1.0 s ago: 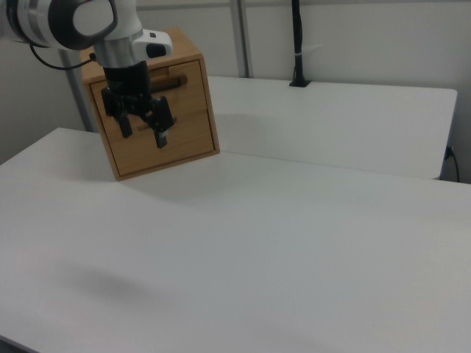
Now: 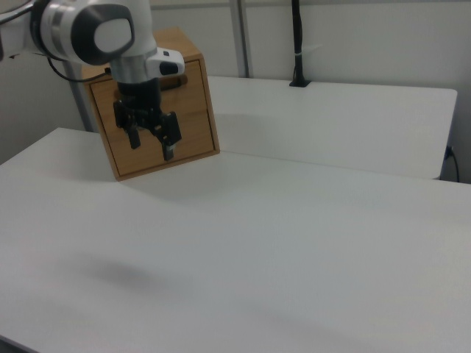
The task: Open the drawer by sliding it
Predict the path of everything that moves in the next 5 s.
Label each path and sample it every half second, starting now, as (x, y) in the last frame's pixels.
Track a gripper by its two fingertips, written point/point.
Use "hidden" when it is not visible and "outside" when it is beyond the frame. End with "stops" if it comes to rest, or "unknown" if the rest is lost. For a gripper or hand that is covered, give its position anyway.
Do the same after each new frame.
wooden drawer with black handle: (148, 91) (148, 91) (148, 91) (148, 91) (148, 91) (148, 91) (150, 97) (154, 107) (157, 116) (160, 123) (161, 126)
gripper: (169, 158)/(139, 148) (171, 142)/(149, 119) (166, 107)/(153, 78) (156, 100)/(145, 72) (157, 100)/(149, 79) (156, 95)/(150, 81) (156, 96)/(151, 82) (159, 105)/(155, 91) (166, 121)/(161, 106) (169, 133)/(164, 117) (174, 138)/(160, 106)

